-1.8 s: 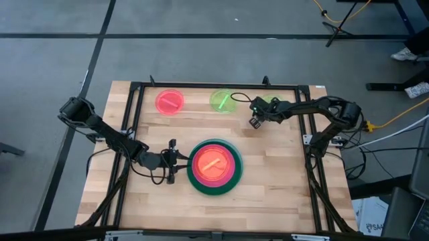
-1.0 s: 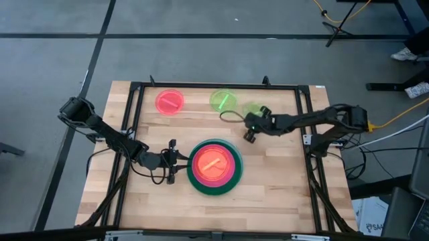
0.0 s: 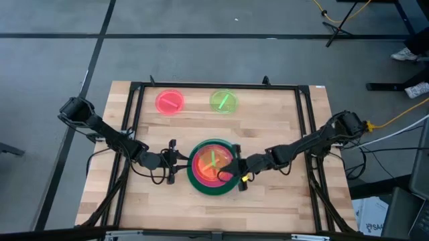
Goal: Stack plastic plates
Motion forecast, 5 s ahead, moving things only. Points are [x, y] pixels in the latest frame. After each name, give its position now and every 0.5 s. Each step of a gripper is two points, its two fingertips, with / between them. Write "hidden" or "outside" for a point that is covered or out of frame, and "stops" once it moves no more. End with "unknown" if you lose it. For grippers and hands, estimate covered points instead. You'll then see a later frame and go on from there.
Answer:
translucent green plate: [223, 101] [223, 101] [223, 101] [223, 101] [223, 101] [223, 101] [223, 101] [223, 101] [223, 105] [214, 122] [212, 150]
robot's right gripper: [220, 169]/[220, 169] [219, 174]/[219, 173] [216, 173]/[215, 167] [221, 135]/[223, 129] [225, 118]/[227, 112] [227, 113]/[229, 107] [226, 116]/[228, 111] [226, 114]/[227, 112] [222, 116]/[222, 116] [213, 135]/[213, 134] [215, 165]/[215, 165]

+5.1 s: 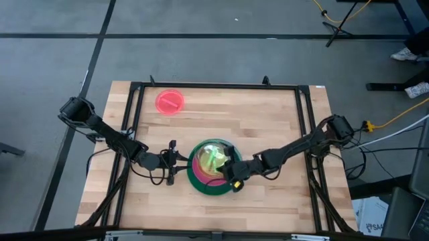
translucent pink plate: [170, 102] [170, 102] [170, 102] [170, 102] [170, 102] [170, 102] [170, 100] [177, 102] [197, 128] [209, 152] [211, 159]
robot's left gripper: [192, 161]/[191, 166] [192, 161]/[191, 166] [190, 160]/[189, 165] [182, 137]/[183, 142] [175, 117]/[176, 122] [175, 110]/[177, 114] [174, 110]/[175, 113] [178, 114]/[178, 114] [193, 138]/[193, 138] [202, 166]/[202, 166] [205, 169]/[204, 171]
robot's right gripper: [217, 169]/[217, 168] [218, 172]/[218, 171] [216, 178]/[215, 171] [214, 192]/[213, 184] [214, 193]/[213, 185] [214, 193]/[213, 185] [215, 192]/[214, 184] [214, 190]/[213, 182] [219, 191]/[219, 183] [226, 193]/[226, 185] [226, 193]/[226, 184]

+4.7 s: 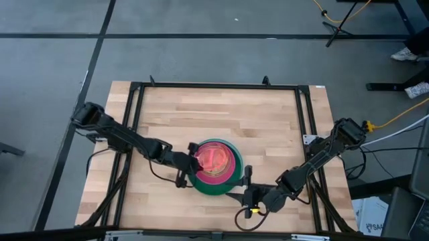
robot's left gripper: [203, 169]/[203, 169] [204, 167]/[202, 171] [189, 162]/[187, 166] [179, 151]/[179, 156] [179, 148]/[178, 153] [177, 138]/[176, 142] [173, 135]/[173, 139] [170, 137]/[170, 138] stops
robot's right gripper: [226, 193]/[226, 184] [226, 192]/[226, 184] [220, 180]/[220, 172] [222, 161]/[222, 154] [233, 144]/[234, 137] [250, 137]/[251, 130] [263, 135]/[263, 134] [267, 134]/[267, 133] [266, 139]/[266, 139] [266, 140]/[266, 140] [270, 135]/[270, 135]

